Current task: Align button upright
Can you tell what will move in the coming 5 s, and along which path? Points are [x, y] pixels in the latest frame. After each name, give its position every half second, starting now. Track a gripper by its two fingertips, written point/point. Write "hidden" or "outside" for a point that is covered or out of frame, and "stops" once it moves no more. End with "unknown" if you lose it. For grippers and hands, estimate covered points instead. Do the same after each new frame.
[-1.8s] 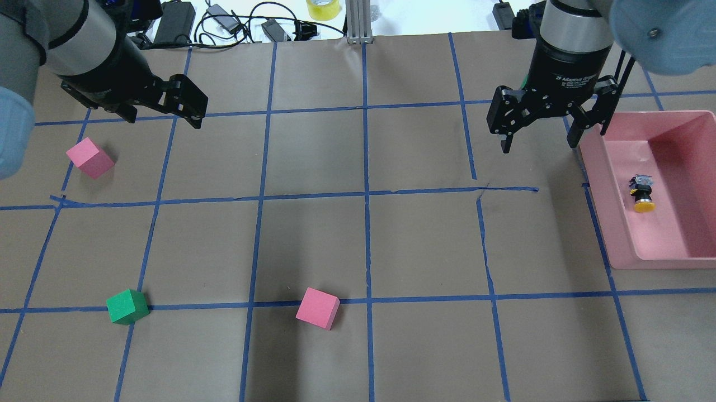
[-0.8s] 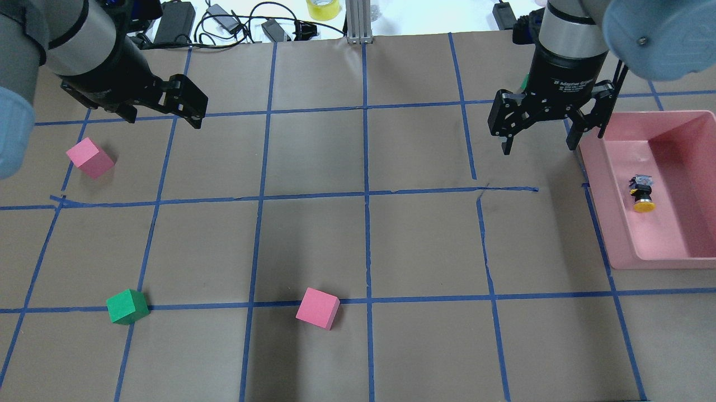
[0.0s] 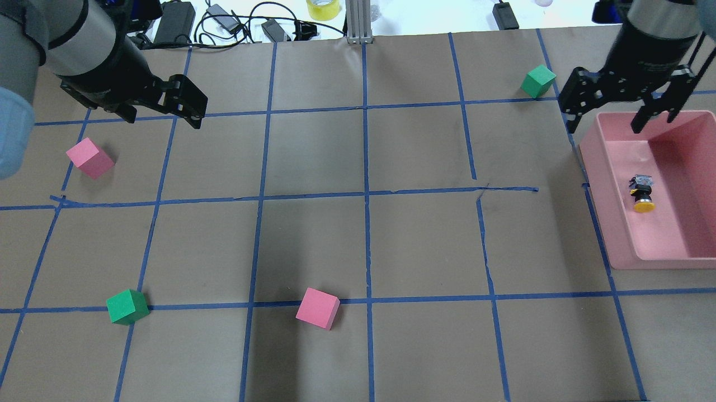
robot's right gripper: [569, 130]/[630, 130] [637, 138]/[695, 138] [666, 151]/outside [678, 157]/outside [676, 163]/outside [653, 177]/[700, 174] [663, 193]/[710, 193] [659, 200]/[704, 201] [660, 211]/[704, 214] [664, 201]/[709, 206] [643, 190]/[688, 198]

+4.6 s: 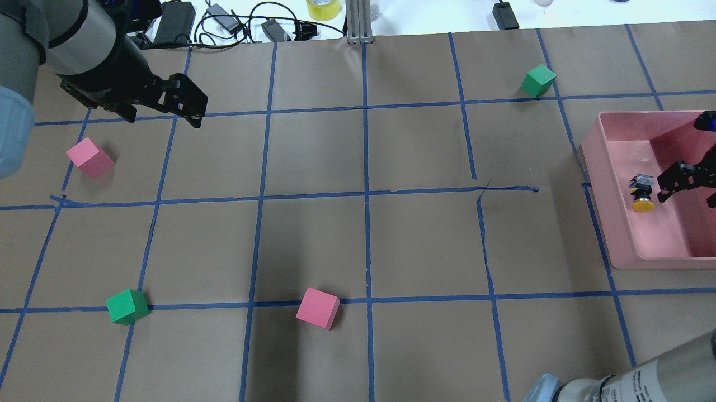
yellow-capped black push button: [641, 193] [641, 193] [641, 193] [641, 194] [651, 192] [678, 172] [663, 132] [545, 122] [434, 120] [401, 135] [369, 149]
robot's right gripper: [662, 199]/[708, 204] [640, 190]/[684, 199] [626, 194]/[667, 202] [621, 201]/[660, 209] [639, 207]/[659, 211] [668, 186]/[689, 190] [660, 147]/[683, 150] [529, 124]/[549, 126] [418, 132]/[436, 134] [367, 143]/[384, 145] [351, 161]/[367, 163]

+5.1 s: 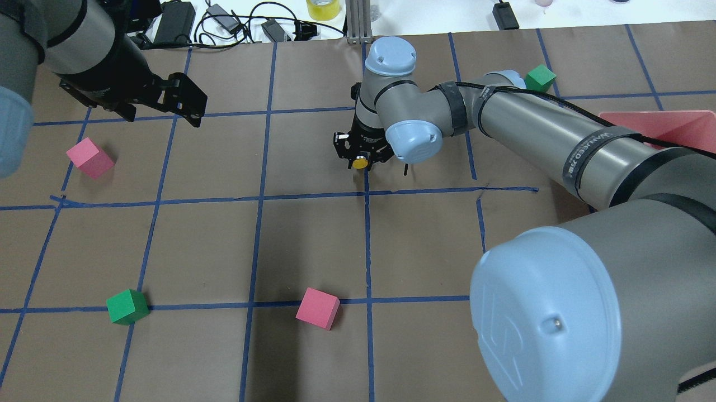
robot's left gripper: [136, 116]/[196, 121] [139, 117]/[199, 122] [149, 120]/[207, 123] [188, 150]/[244, 143] [267, 168]/[315, 160] [307, 172]/[350, 166] [328, 174]/[367, 170] [338, 170]/[373, 168] [342, 167]/[373, 167] [347, 167]/[370, 168] [350, 167]/[367, 167]
robot's right gripper: [351, 165]/[367, 167] [349, 171]/[366, 174] [338, 159]/[376, 165] [406, 138]/[450, 138] [493, 128]/[547, 126] [506, 132]/[563, 129] [503, 142]/[558, 139] [502, 147]/[556, 144] stops

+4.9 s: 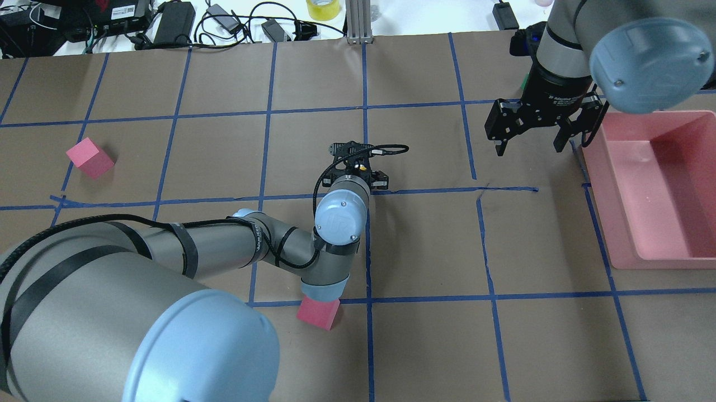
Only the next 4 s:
yellow-capped black push button: [357, 161] hidden hidden [370, 185] stops
robot's left gripper: [349, 168]/[368, 168] [351, 159]/[367, 159] [360, 163]/[377, 160] [367, 190]/[383, 180] [367, 190]/[381, 179] [360, 192]/[384, 172] [328, 173]/[366, 150] [263, 170]/[315, 158] [175, 142]/[233, 139]
robot's right gripper: [500, 152]/[554, 149] [500, 154]/[554, 151] [501, 158]/[554, 155] [501, 158]/[554, 153] [501, 157]/[554, 152] [500, 152]/[553, 147] [500, 144]/[553, 139] [503, 126]/[558, 121] [504, 111]/[562, 105]

